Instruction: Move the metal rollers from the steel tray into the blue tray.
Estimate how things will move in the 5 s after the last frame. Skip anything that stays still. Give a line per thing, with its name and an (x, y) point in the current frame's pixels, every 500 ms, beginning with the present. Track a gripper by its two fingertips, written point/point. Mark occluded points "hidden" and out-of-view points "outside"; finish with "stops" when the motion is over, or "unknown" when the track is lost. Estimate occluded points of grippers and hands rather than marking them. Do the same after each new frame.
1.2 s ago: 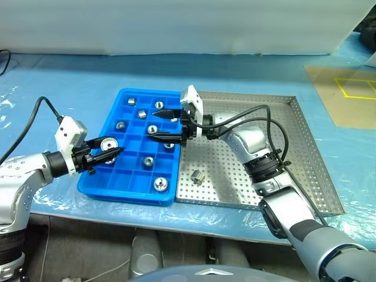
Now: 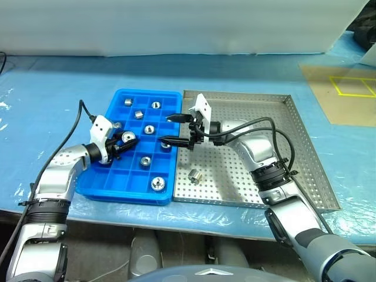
metal roller: (129, 138) (129, 144) (125, 149) (115, 155) hidden hidden hidden hidden hidden hidden hidden
metal roller: (195, 176) (194, 176) (191, 176) (183, 176) (180, 177) (177, 176) (176, 176) (177, 175) (179, 175) stops
left gripper: (139, 140)/(129, 132) (159, 136)/(152, 122) (178, 137)/(177, 118) (184, 167)/(191, 148) (184, 185)/(194, 165) (182, 192)/(193, 175) (182, 185)/(190, 171) (186, 169)/(191, 156) (183, 170)/(189, 152) (181, 182)/(190, 159) (181, 181)/(189, 162)
right gripper: (158, 139)/(166, 118) (179, 135)/(190, 116) (205, 137)/(219, 120) (222, 161)/(239, 143) (223, 169)/(241, 152) (225, 171)/(244, 155) (225, 168)/(244, 152) (222, 161)/(240, 145) (218, 161)/(236, 144) (216, 167)/(233, 150) (219, 165)/(236, 149)

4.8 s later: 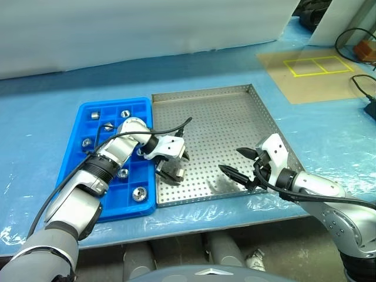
metal roller: hidden hidden hidden hidden (113, 151) (123, 146) (132, 142) (133, 142) (133, 142) hidden hidden
metal roller: (179, 174) (180, 171) (179, 168) (180, 151) (165, 132) (134, 146) (118, 168) (116, 180) (120, 180) (119, 179) (114, 181)
left gripper: (180, 183)/(189, 160) (182, 179)/(189, 165) (182, 177)/(187, 169) (187, 159)/(190, 151) (175, 138)/(176, 129) (145, 146)/(142, 137) (129, 164)/(125, 155) (127, 175)/(123, 168) (131, 172)/(124, 161) (151, 151)/(146, 140) (173, 139)/(169, 128)
right gripper: (219, 165)/(236, 149) (219, 165)/(237, 150) (218, 164)/(236, 148) (214, 160)/(232, 143) (192, 143)/(205, 123) (166, 139)/(171, 116) (158, 146)/(160, 121) (162, 147)/(164, 123) (163, 149)/(166, 125) (178, 145)/(185, 124) (191, 141)/(202, 123)

